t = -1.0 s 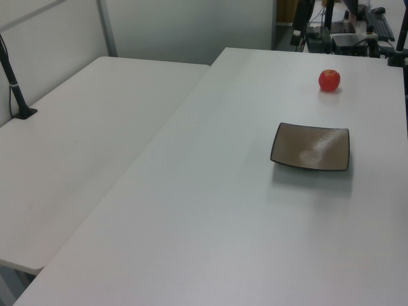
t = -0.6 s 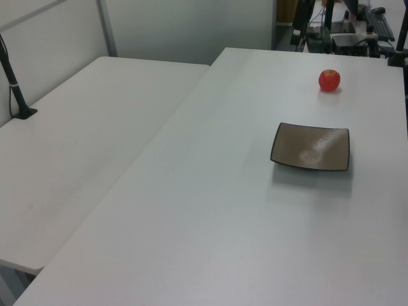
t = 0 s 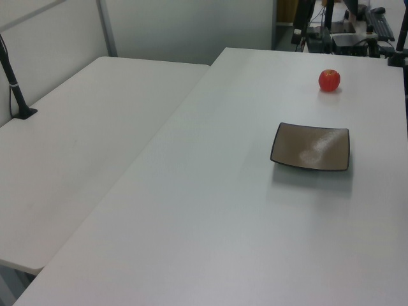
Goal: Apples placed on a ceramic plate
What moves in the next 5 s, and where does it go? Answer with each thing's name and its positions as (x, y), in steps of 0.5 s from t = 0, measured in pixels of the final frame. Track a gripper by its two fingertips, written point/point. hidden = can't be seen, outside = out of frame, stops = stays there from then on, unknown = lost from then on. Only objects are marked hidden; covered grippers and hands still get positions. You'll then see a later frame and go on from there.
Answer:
red apple: (329, 80) (329, 80) (329, 80) (329, 80) (329, 80) (329, 80) (329, 80) (329, 80) (329, 80) (329, 78) (333, 64)
gripper: (302, 39)/(296, 45) (311, 30)/(315, 38) (321, 17)/(326, 27) (330, 11)/(333, 22) (327, 27)/(330, 38) (325, 51)/(327, 63) (325, 65)/(328, 77) (329, 72)/(333, 85) (329, 77)/(334, 88) (329, 77)/(333, 88) (333, 60)/(337, 70)

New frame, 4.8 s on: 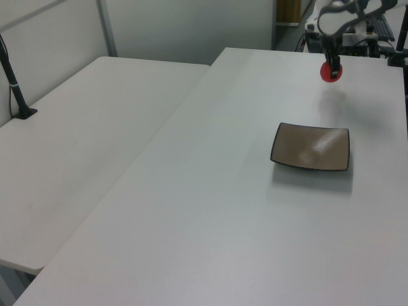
red apple: (331, 71) (337, 49) (338, 35) (330, 59) (324, 95) (318, 132) (309, 145) stops
gripper: (331, 69)/(335, 79) (335, 46)/(340, 54) (339, 33)/(345, 40) (327, 55)/(331, 63) (325, 93)/(330, 103) (318, 129)/(322, 141) (309, 140)/(312, 154) (308, 141)/(311, 155) (307, 138)/(312, 155) (304, 97)/(307, 113) (319, 41)/(321, 55)

